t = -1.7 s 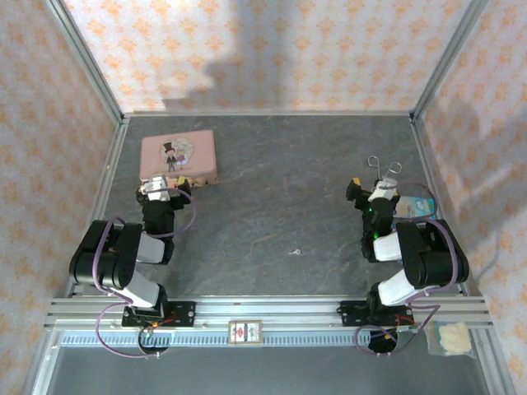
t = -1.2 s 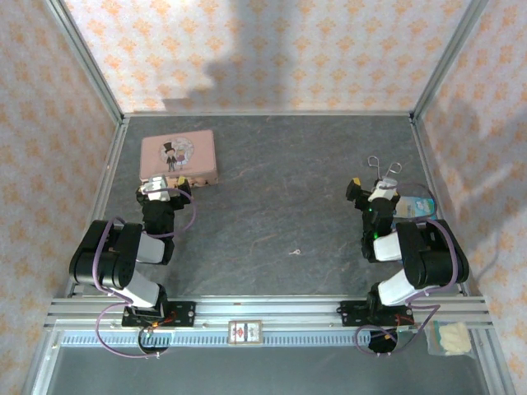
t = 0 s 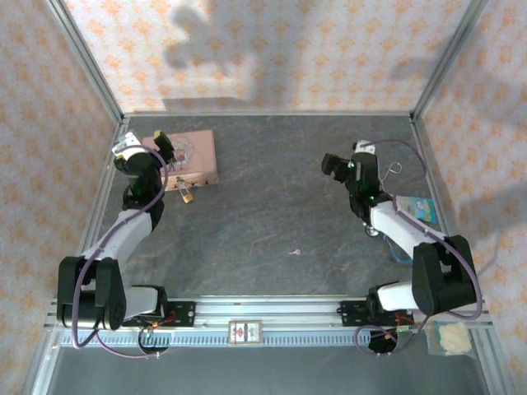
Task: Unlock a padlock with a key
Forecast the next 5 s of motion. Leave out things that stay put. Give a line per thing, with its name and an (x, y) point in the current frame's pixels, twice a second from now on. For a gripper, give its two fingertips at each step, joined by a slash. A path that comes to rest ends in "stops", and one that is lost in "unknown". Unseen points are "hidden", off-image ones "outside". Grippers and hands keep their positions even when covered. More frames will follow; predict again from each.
small silver key: (295, 253) (295, 253) (295, 253) hidden hidden hidden (266, 189) (264, 185) (263, 180) stops
robot's left gripper: (131, 144)/(159, 131) (181, 146)/(203, 135) (215, 161)/(232, 150) (217, 160)/(232, 149) (216, 162)/(231, 150) (213, 165)/(228, 153) (238, 178)/(247, 169) (261, 179)/(263, 174) (266, 175)/(266, 175) (265, 167)/(265, 167) (274, 170)/(274, 170)
robot's right gripper: (326, 160)/(355, 160) (283, 230)/(298, 221) (287, 256)/(297, 249) (288, 259)/(297, 254) (292, 259)/(297, 256) (283, 246)/(283, 246) (272, 203)/(272, 203) (266, 188)/(266, 188) (265, 186)/(265, 186) (276, 172)/(286, 170) (269, 181)/(273, 178)

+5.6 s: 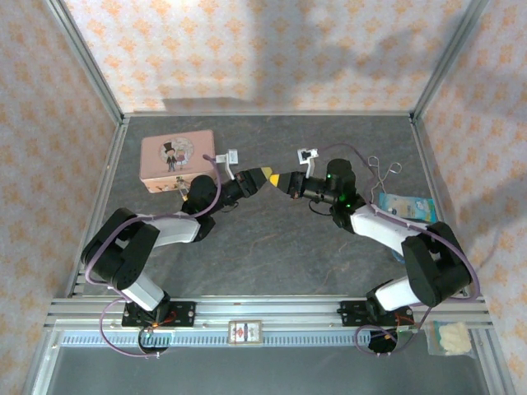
pink tin box: (179, 160) (179, 160) (179, 160) (185, 158) (213, 150) (224, 148) stops
brass padlock: (185, 193) (185, 193) (185, 193) (188, 191) (208, 182) (217, 179) (219, 179) (223, 179) hidden hidden hidden
robot's left gripper: (271, 171)/(273, 171) (174, 132)/(194, 119) (113, 165)/(135, 146) (151, 167)/(171, 155) (189, 151)/(206, 145) (185, 156)/(205, 150) (213, 178)/(229, 175) (222, 178)/(238, 176) (226, 180)/(243, 178) (225, 175)/(238, 175) (234, 175)/(239, 175)
robot's right gripper: (271, 181)/(271, 181) (279, 183)/(279, 183) stops

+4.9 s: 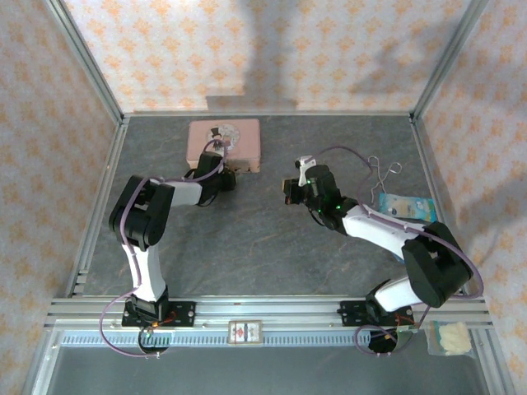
brass padlock: hidden (236, 179) (238, 175) (240, 175) (241, 176) (242, 175) stops
robot's left gripper: (233, 175)/(237, 175) (240, 179)/(244, 178) (244, 177)/(248, 175) (245, 176)/(248, 174) (246, 173)/(247, 172) (248, 172)/(251, 170) (249, 171)/(253, 167) (253, 173)/(254, 172) (250, 173)/(254, 169) (251, 168)/(255, 164) (253, 167)/(253, 167)
robot's right gripper: (283, 184)/(283, 184) (272, 196)/(272, 196) (268, 198)/(268, 198) (269, 199)/(269, 199) (269, 199)/(269, 199) (268, 201)/(268, 201) (269, 201)/(269, 201) (271, 200)/(271, 200) (271, 200)/(271, 200) (272, 201)/(272, 201) (276, 199)/(276, 199)

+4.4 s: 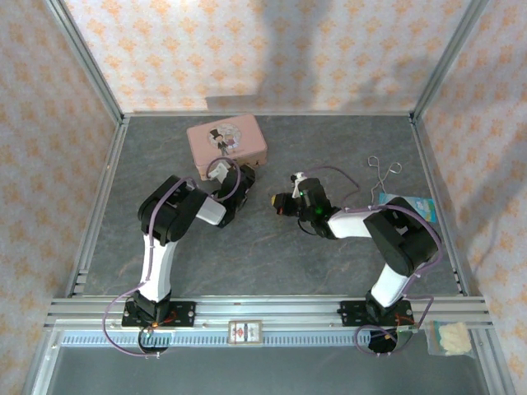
pink tin box: (227, 147) (230, 150) (233, 153) (243, 160) (250, 162) (252, 160) stops
brass padlock: (245, 173) (245, 175) (246, 179) (252, 188) (255, 191) stops
robot's left gripper: (250, 171)/(254, 166) (254, 165)/(254, 165) (253, 178)/(254, 178) (259, 188)/(259, 188) (261, 193)/(261, 193) (261, 191)/(261, 191) (262, 188)/(262, 188) (263, 188)/(263, 188) (264, 187)/(264, 187) (264, 187)/(264, 187) (264, 197)/(264, 196)

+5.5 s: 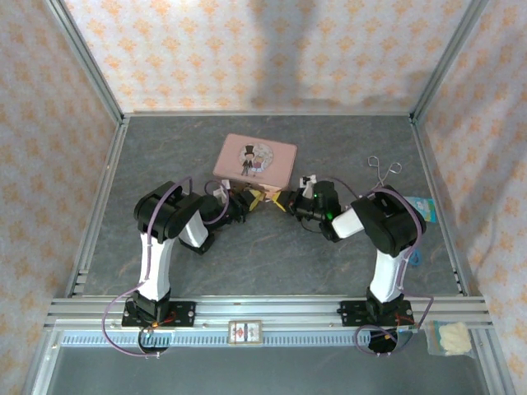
small silver key: (270, 200) (273, 200) (276, 199) (278, 199) (281, 200) (283, 200) (284, 201) (279, 197) (281, 198) (284, 198) (286, 200)
robot's left gripper: (263, 195)/(263, 195) (263, 194)/(263, 194) (261, 197)/(261, 197) (261, 199)/(262, 195) (264, 197)/(267, 192) (268, 193)/(273, 189) (269, 188)/(269, 188) (264, 196)/(265, 196) (256, 196)/(268, 195) stops
robot's right gripper: (272, 200)/(272, 200) (271, 198)/(271, 198) (278, 200)/(278, 200) (280, 200)/(280, 200) (282, 201)/(282, 201) (284, 200)/(284, 200) (287, 204)/(287, 204) (280, 197)/(280, 197) (283, 198)/(283, 198) (286, 199)/(286, 199) (289, 200)/(289, 200)

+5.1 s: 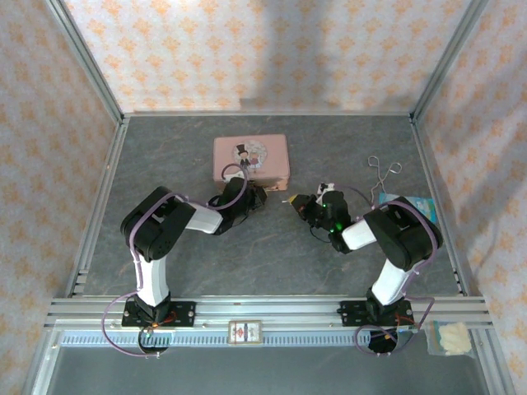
pink tin box: (251, 163) (250, 152) (251, 149) stops
brass padlock: (259, 195) (261, 186) (263, 184) stops
small silver key: (287, 201) (279, 200) (274, 192) stops
robot's left gripper: (267, 192)/(269, 191) (268, 181)/(269, 180) stops
robot's right gripper: (289, 202)/(289, 202) (281, 203)/(281, 203) (276, 193)/(276, 193) (274, 191)/(274, 191) (271, 189)/(271, 189) (277, 191)/(277, 191) stops

